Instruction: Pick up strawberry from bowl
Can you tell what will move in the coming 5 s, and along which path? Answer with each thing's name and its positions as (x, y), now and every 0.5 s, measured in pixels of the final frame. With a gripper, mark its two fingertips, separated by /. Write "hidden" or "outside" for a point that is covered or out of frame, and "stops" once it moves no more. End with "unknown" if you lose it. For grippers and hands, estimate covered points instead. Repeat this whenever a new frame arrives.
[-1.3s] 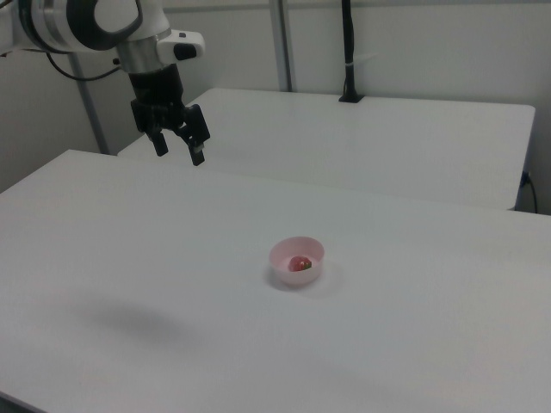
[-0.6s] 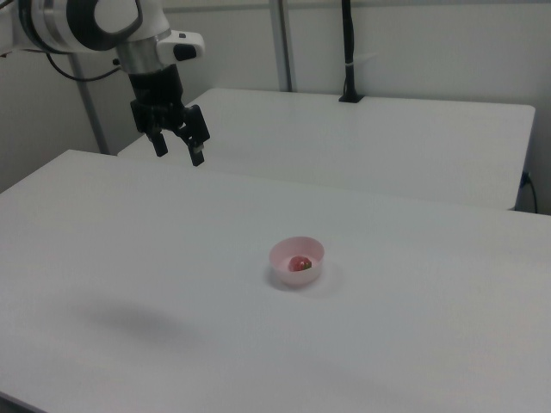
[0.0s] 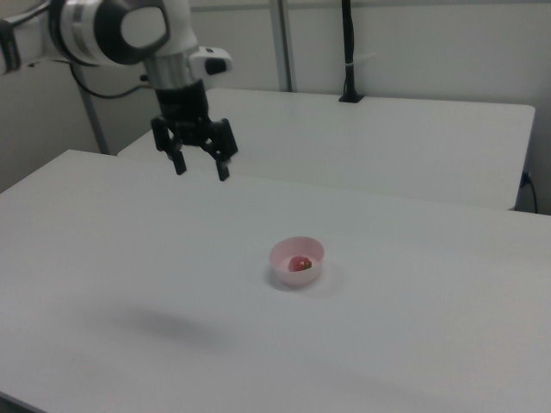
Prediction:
red strawberry: (300, 265) (300, 265) (300, 265) (298, 265) (296, 265) (296, 266) (299, 268) (317, 283) (335, 297) (350, 320) (362, 355)
gripper: (223, 177)/(184, 172) (296, 216)/(257, 212) (322, 254)/(285, 252) (320, 257)/(284, 256) (314, 266)/(284, 265) (309, 267)/(293, 266) (312, 259)/(297, 258) (310, 239)/(294, 238) (336, 255)/(318, 253) (379, 327)/(359, 325) (387, 352)/(358, 349)

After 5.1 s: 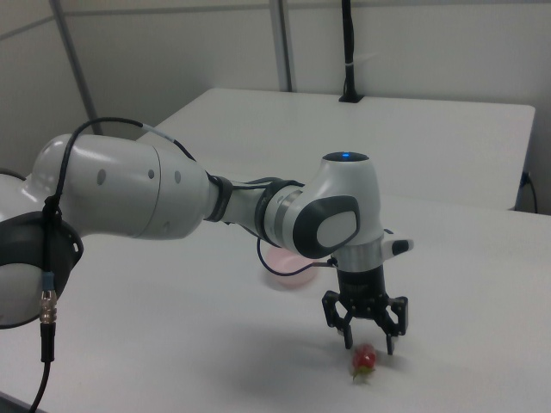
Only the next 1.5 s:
gripper: (390, 351)/(355, 347) (401, 308)/(353, 305) (306, 206)/(262, 198) (215, 167)/(182, 154)

